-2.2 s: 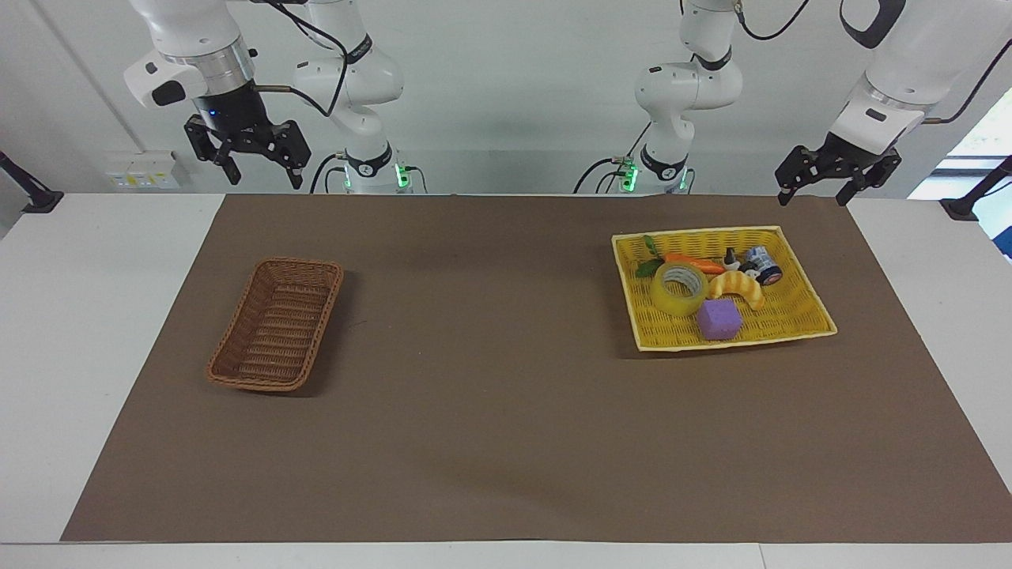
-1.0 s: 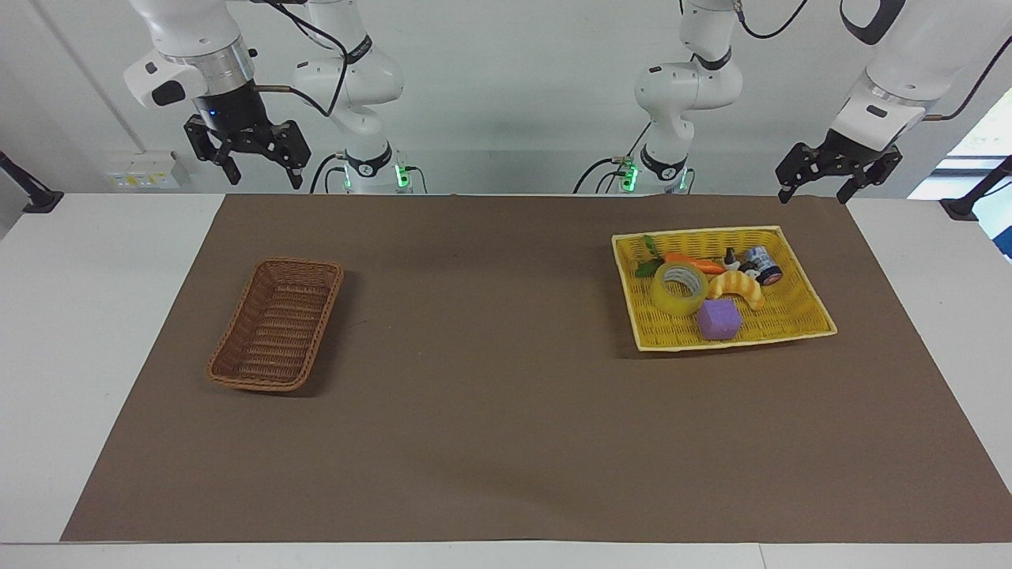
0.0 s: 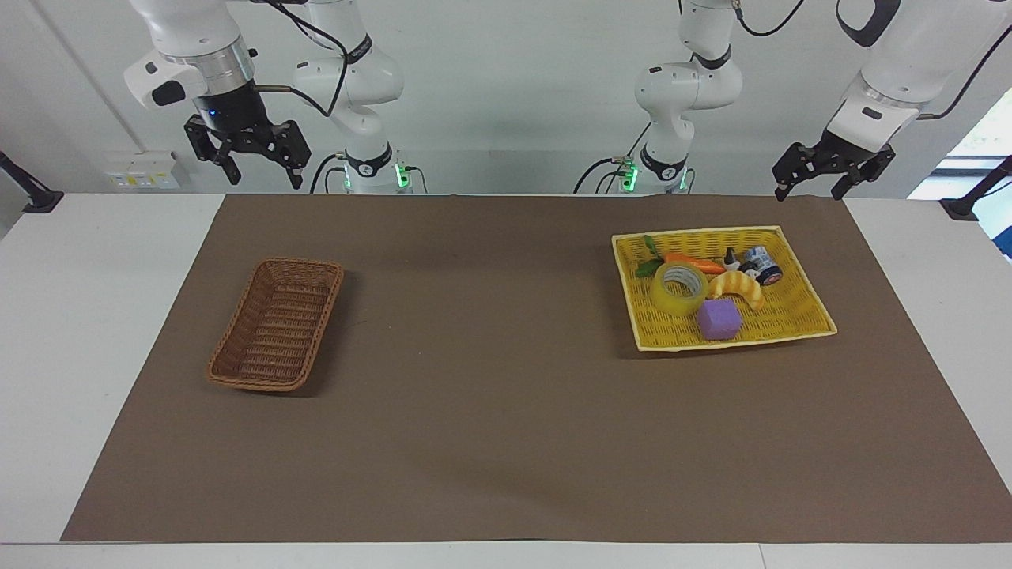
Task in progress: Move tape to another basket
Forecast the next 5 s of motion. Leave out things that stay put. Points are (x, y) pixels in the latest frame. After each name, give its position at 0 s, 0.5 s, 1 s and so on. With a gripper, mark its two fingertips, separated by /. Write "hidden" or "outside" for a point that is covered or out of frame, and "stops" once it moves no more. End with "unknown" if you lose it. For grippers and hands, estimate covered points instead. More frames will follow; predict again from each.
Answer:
yellow tape roll: (678, 288) (678, 288) (678, 288) (678, 288) (677, 287) (671, 282) (682, 279) (641, 276) (584, 259) (532, 229) (503, 210)
robot's left gripper: (782, 197)/(834, 195) (747, 228)/(792, 222) (695, 266)/(731, 254) (670, 278)/(702, 265) (674, 284)/(694, 272) (681, 276)/(688, 271) (696, 268)/(704, 264) (663, 283)/(672, 279) (604, 267)/(614, 268) (543, 236)/(552, 239) (516, 216)/(525, 221)
robot's right gripper: (239, 181)/(297, 185) (239, 181)/(297, 185) (239, 181)/(296, 185) (239, 181)/(296, 185) (239, 180)/(297, 184) (251, 182)/(308, 182) (283, 205)/(336, 199) (347, 220)/(399, 208) (432, 199)/(476, 190) (471, 202)/(510, 192) (478, 202)/(513, 194)

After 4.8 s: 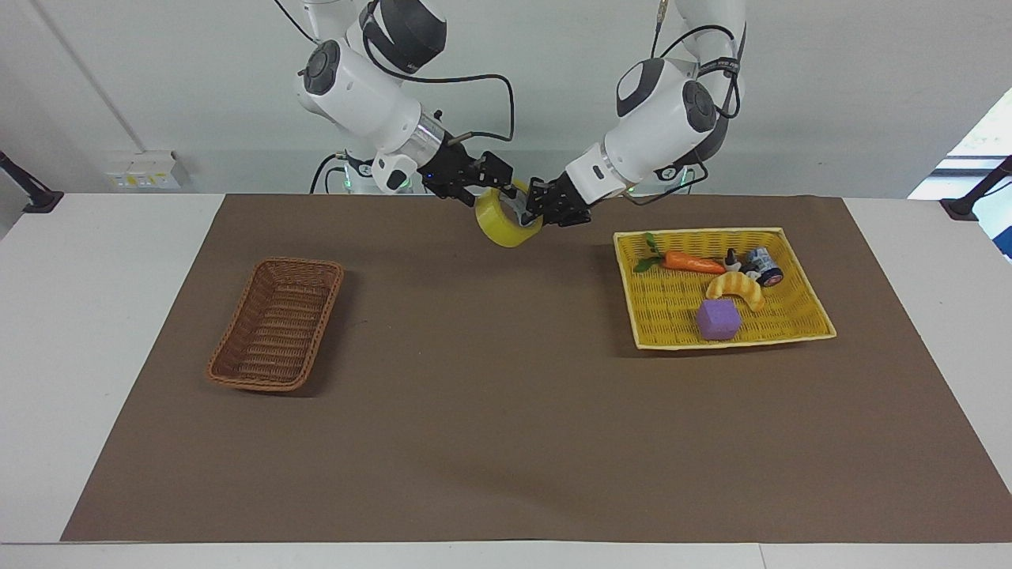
yellow tape roll: (509, 215) (498, 205) (492, 198) (456, 199) (370, 207) (298, 249) (285, 296) (282, 304) (281, 310) (283, 316) (278, 326)
robot's left gripper: (524, 222)/(533, 226) (512, 212)/(521, 216) (504, 191)/(532, 204) (561, 191)/(589, 202) (655, 225)/(697, 227) (775, 220)/(823, 220) (792, 216)/(844, 215) stops
robot's right gripper: (476, 202)/(514, 194) (487, 202)/(505, 198) (490, 201)/(490, 201) (463, 204)/(463, 204) (372, 211)/(372, 211) (299, 259)/(299, 259) (289, 305)/(289, 305) (283, 311)/(283, 311) (284, 315)/(292, 308) (263, 324)/(292, 299) (263, 335)/(299, 307)

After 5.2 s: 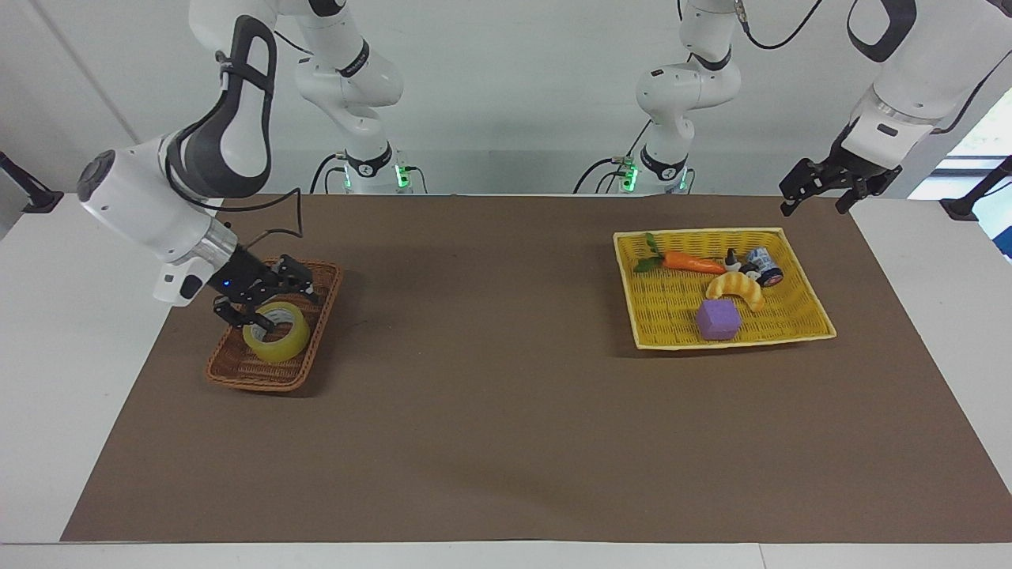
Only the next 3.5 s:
robot's right gripper: (274, 328)/(315, 302) (312, 304)/(362, 291) (303, 257)/(355, 254) (247, 189)/(303, 187) (237, 189)/(293, 187) stops

